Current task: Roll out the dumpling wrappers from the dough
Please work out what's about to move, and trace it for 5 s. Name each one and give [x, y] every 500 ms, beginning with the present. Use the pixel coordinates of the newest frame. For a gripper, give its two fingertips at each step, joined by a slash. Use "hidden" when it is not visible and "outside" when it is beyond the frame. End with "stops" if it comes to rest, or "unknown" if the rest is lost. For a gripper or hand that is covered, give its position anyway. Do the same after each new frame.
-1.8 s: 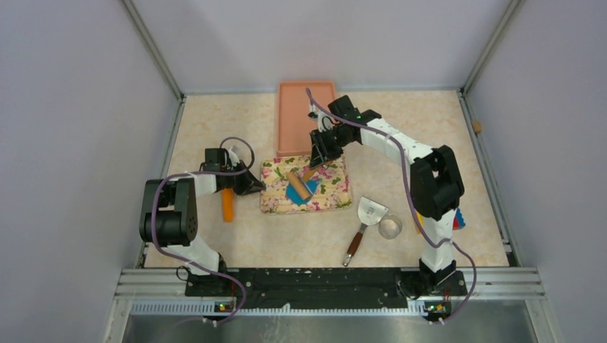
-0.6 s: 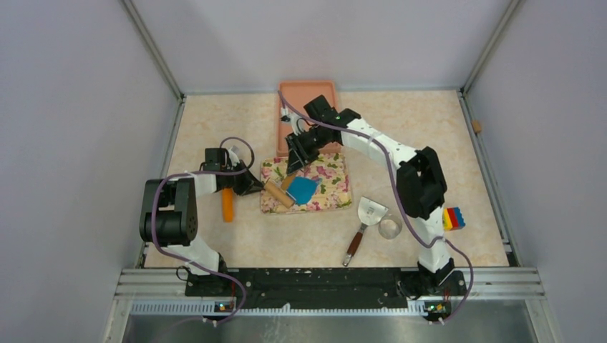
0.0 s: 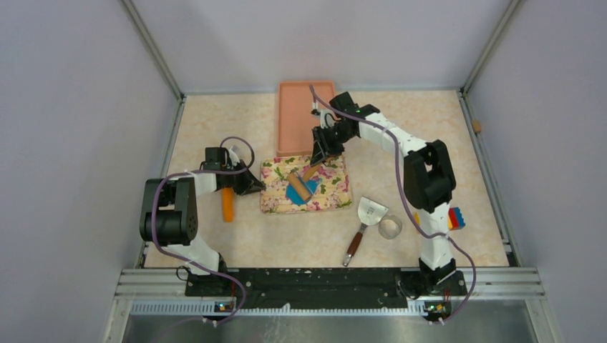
wooden dough roller: [308, 175] [318, 174] [334, 165] [341, 159] [332, 160] [322, 162] [317, 163] [297, 170] [249, 188] stops
robot's left gripper: [264, 187]/[264, 187] [264, 187]/[264, 187] [264, 187]/[264, 187] [260, 186]/[268, 181] [264, 160]/[274, 161] [313, 158]/[318, 176] [323, 151]/[325, 158] [293, 169]/[297, 175] [250, 190]/[255, 189] [252, 191]/[258, 190] [249, 183]/[261, 179]
robot's right gripper: [315, 165]/[320, 164] [328, 161]/[335, 160] [338, 156]/[346, 154] [354, 151]/[360, 148] [352, 148]/[357, 144] [333, 152]/[336, 145] [322, 148]/[324, 143] [348, 137]/[359, 137] [383, 160]/[397, 157] [399, 197]/[410, 191] [397, 215]/[401, 208]

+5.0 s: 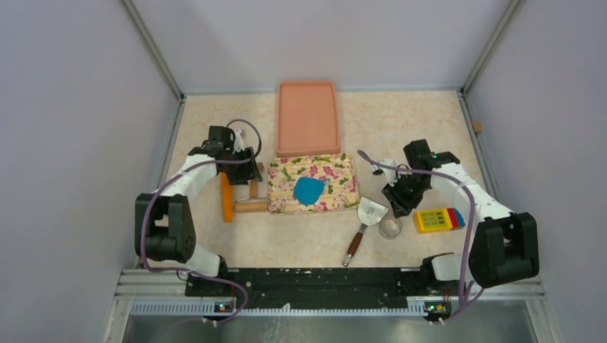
metal ring cutter: [390, 226] [392, 229] [384, 209] [354, 173] [321, 162] [317, 161] [316, 160] [312, 176] [306, 184] stops
robot's left gripper: [249, 182]/[261, 179] [249, 180]/[261, 176] [251, 177]/[263, 174] [279, 161]/[289, 161] [299, 151]/[305, 149] [307, 154]/[312, 152] [307, 156]/[308, 156] [303, 173]/[303, 173] [298, 182]/[298, 182] stops
robot's right gripper: [397, 215]/[401, 208] [397, 222]/[399, 218] [398, 204]/[398, 203] [352, 161]/[353, 161] [330, 157]/[330, 157] [326, 155]/[327, 155] [325, 154]/[325, 154] [321, 171]/[321, 171] [315, 181]/[315, 181] stops

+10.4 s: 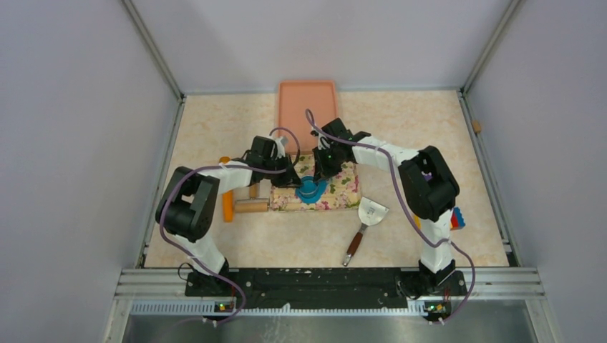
robot's left gripper: [299, 186]/[302, 186] [282, 189]/[293, 186] [278, 182]/[287, 182] [279, 183]/[289, 184] [290, 186]/[294, 186] [289, 187]/[296, 186] [288, 189]/[295, 186] [293, 183]/[298, 180] stops
robot's right gripper: [315, 182]/[316, 182] [313, 182]/[318, 180] [320, 168]/[326, 166] [344, 158]/[351, 155] [353, 161]/[360, 157] [355, 164]/[362, 161] [356, 165]/[362, 162] [357, 169]/[362, 167] [339, 153]/[343, 150] [338, 157]/[340, 152] [337, 173]/[337, 172]

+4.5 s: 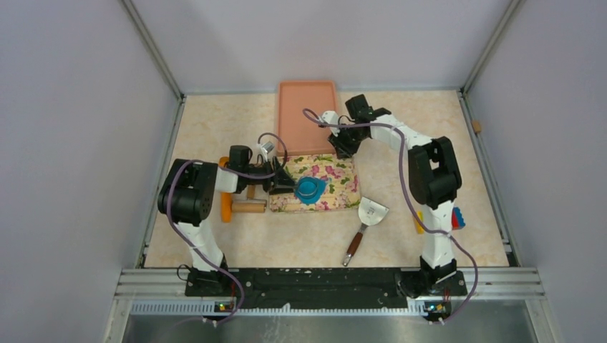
robot's left gripper: [294, 189]/[298, 184] [293, 187]/[298, 182] [297, 190]/[302, 186] [299, 193]/[305, 190] [301, 195]/[306, 193] stops
robot's right gripper: [338, 158]/[340, 154] [337, 173]/[337, 173] [336, 171]/[336, 171] [336, 170]/[336, 169] [334, 171]/[335, 171] [321, 175]/[322, 174] [315, 183]/[316, 183] [313, 178]/[313, 178] [311, 174]/[316, 170] [314, 179]/[315, 178] [315, 179]/[315, 179]

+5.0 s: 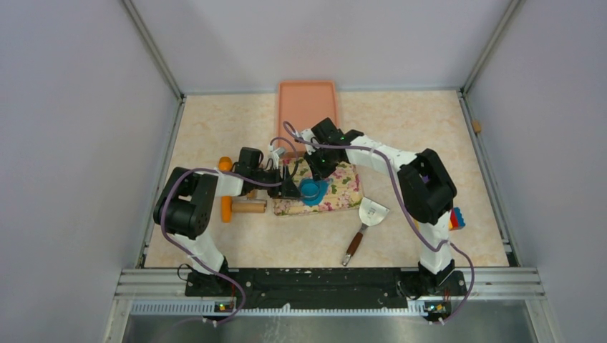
metal ring cutter: [309, 190] [311, 181] [334, 164] [379, 160] [389, 169] [396, 172] stops
robot's left gripper: [298, 197]/[304, 196] [298, 197]/[304, 196] [298, 197]/[304, 197] [298, 195]/[305, 195] [301, 194]/[307, 194] [303, 197]/[305, 197] [303, 199]/[304, 199] [312, 201]/[313, 201] [322, 192]/[322, 192] [334, 175]/[334, 175] [315, 153]/[315, 153]
robot's right gripper: [315, 180]/[315, 179] [316, 179]/[316, 179] [340, 157]/[340, 157] [396, 158]/[396, 158] [400, 163]/[401, 163] [404, 159]/[410, 159] stops

